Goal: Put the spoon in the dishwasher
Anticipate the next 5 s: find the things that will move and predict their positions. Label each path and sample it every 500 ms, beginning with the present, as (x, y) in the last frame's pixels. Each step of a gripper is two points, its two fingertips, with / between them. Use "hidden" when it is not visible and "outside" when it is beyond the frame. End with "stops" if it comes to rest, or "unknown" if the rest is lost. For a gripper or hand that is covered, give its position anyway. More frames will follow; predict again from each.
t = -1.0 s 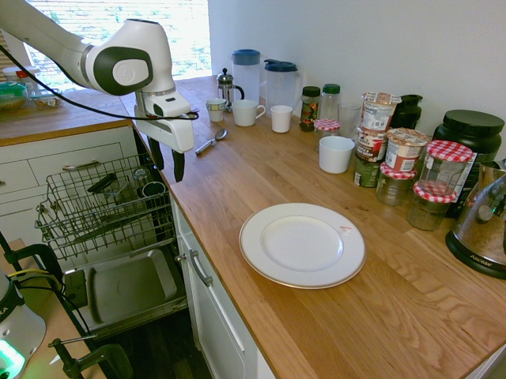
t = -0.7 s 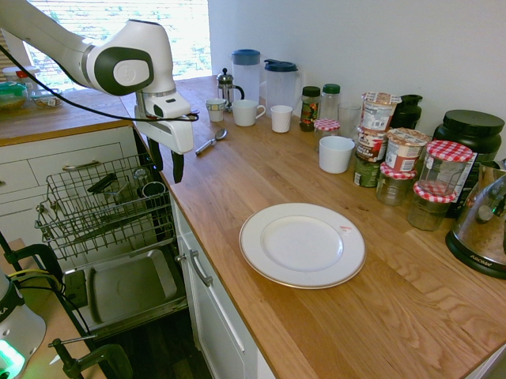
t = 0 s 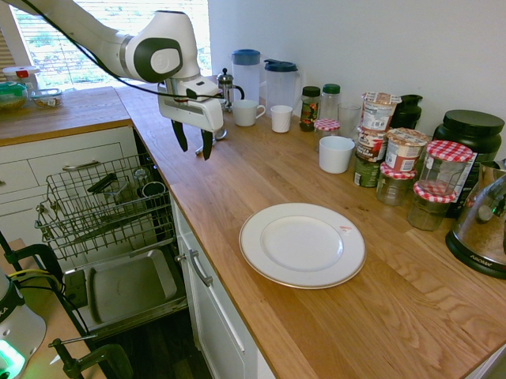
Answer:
metal spoon: (211, 142) (211, 142) (211, 142) (211, 142) (211, 142) (211, 142) (211, 142) (211, 142) (212, 142) (212, 140) (205, 130)
gripper: (209, 156)/(189, 149) (218, 131)/(197, 127) (224, 132)/(202, 129) (225, 135)/(204, 131) (224, 140)/(203, 136) (223, 143)/(202, 139) (223, 143)/(203, 139) (222, 143)/(207, 140) (218, 142)/(212, 141) (215, 141)/(215, 141) (211, 126)/(211, 125)

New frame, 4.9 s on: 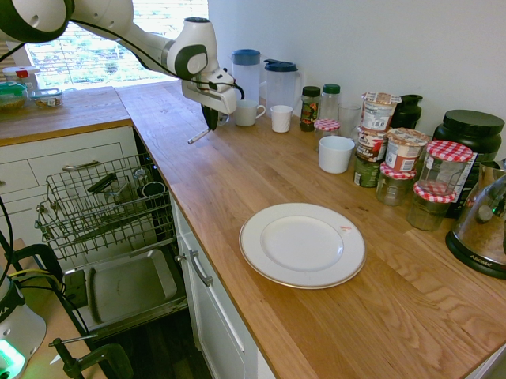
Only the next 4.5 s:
metal spoon: (209, 130) (183, 132) (157, 134) (133, 141) (117, 165) (100, 190) (89, 208) (92, 211) (95, 217) (96, 221)
gripper: (214, 130)/(213, 130) (176, 111)/(176, 111) (167, 118)/(166, 118) (133, 141)/(133, 141) (100, 160)/(99, 159) (91, 187)/(91, 187) (96, 206)/(96, 205) (101, 209)/(101, 208) (101, 208)/(101, 207) (100, 208)/(99, 204)

